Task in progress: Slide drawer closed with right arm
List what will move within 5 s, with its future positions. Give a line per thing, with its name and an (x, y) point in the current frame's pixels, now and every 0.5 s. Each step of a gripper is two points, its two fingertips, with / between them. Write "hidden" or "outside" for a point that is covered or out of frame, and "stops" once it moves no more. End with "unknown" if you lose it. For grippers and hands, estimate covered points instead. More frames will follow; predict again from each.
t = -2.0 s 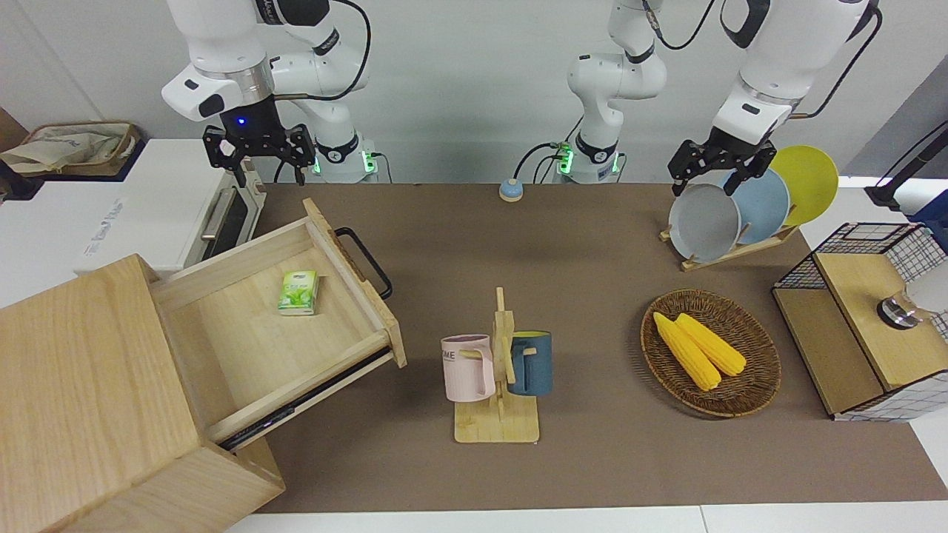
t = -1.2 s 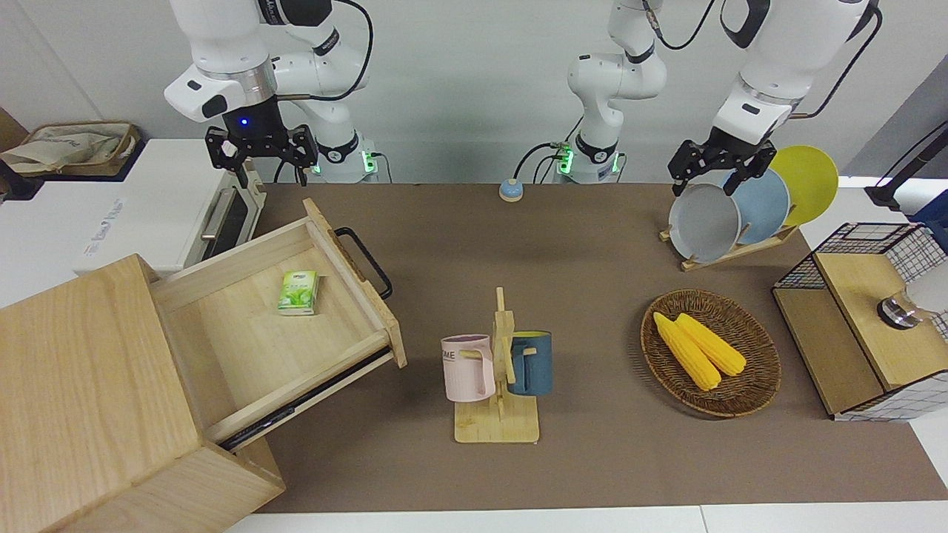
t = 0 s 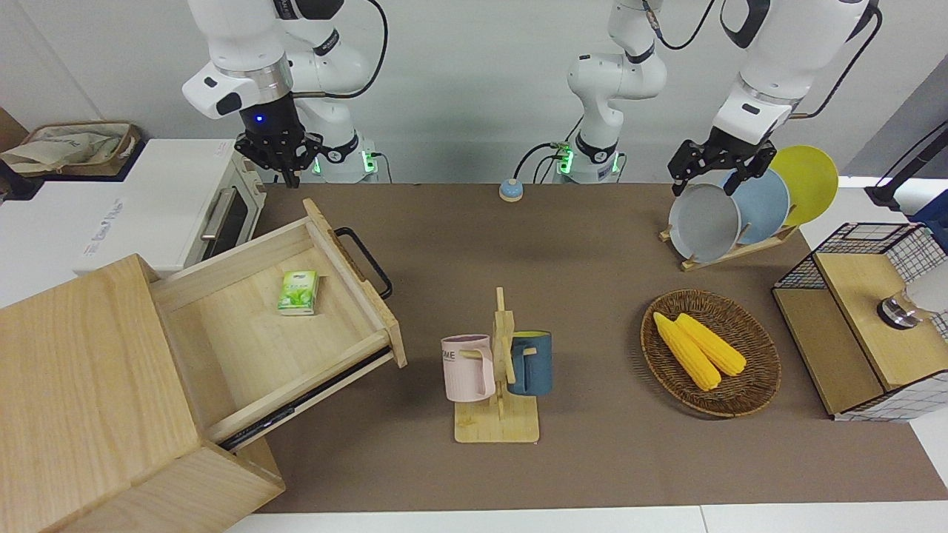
wooden drawer with black handle: (273, 321) (273, 321) (273, 321) (273, 321) (273, 321) (273, 321) (273, 321) (273, 321) (273, 321) (266, 325) (252, 332)
small green box: (298, 293) (298, 293) (298, 293) (298, 293) (298, 293) (298, 293) (298, 293) (298, 293) (298, 293) (291, 297) (275, 303)
robot's right gripper: (315, 182)/(315, 182) (360, 173)/(360, 173) (408, 172)/(409, 172) (429, 194)/(429, 194) (430, 214)/(430, 215) (426, 229)/(427, 229) (404, 244)/(404, 244) (388, 263)/(388, 263) (380, 273)/(381, 273) (366, 281)/(367, 281) (341, 295)/(341, 296)

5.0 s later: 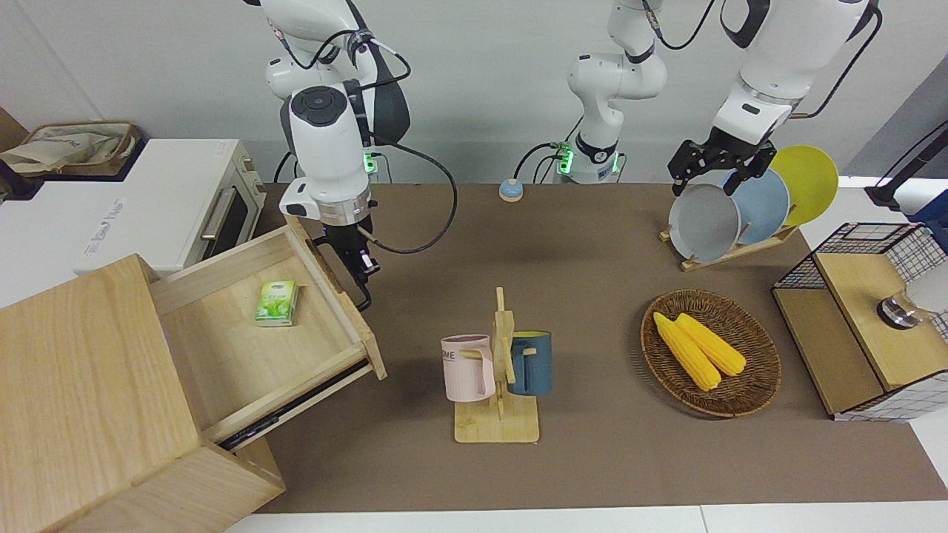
wooden drawer with black handle: (252, 332) (213, 351) (175, 370) (137, 389) (120, 398) (113, 401) stops
small green box: (275, 303) (237, 322) (198, 341) (161, 358) hidden hidden hidden hidden hidden hidden hidden
robot's right gripper: (341, 295)/(341, 296) (313, 305)/(313, 305) (276, 317)/(276, 317) (246, 327)/(247, 327) (221, 337)/(222, 338) (223, 339)/(223, 339) (233, 335)/(233, 335) (262, 297)/(263, 297) (264, 253)/(264, 253) (272, 212)/(285, 213) (254, 190)/(303, 190)

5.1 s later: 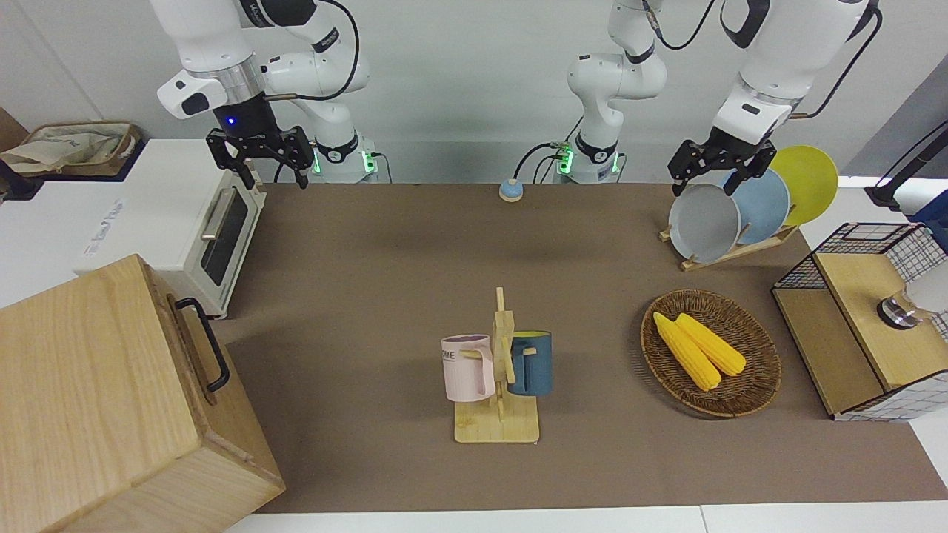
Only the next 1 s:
robot's right gripper: (254, 188)/(303, 187) (255, 187)/(305, 186) (246, 170)/(298, 169)

